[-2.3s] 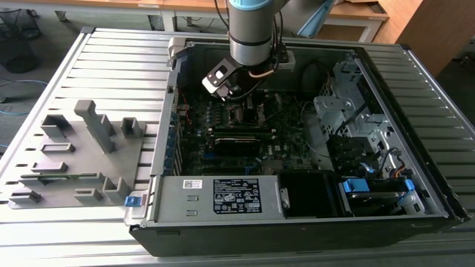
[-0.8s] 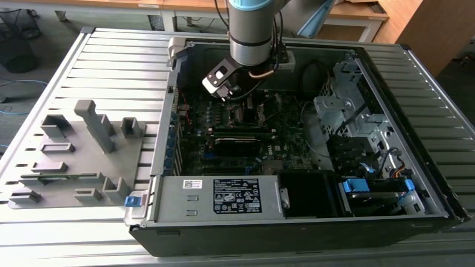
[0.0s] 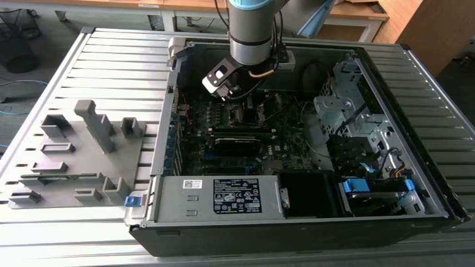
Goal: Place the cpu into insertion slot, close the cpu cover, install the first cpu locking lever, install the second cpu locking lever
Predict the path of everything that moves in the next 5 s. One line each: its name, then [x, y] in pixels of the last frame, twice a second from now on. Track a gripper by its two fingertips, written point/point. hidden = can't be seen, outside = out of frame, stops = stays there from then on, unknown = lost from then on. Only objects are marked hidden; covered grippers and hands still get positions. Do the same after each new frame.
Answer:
gripper: [249, 125]/[247, 110] [249, 123]/[247, 107] [249, 121]/[248, 106] [249, 121]/[248, 105] [249, 121]/[248, 106] [249, 119]/[248, 109] [249, 116]/[248, 112] stops

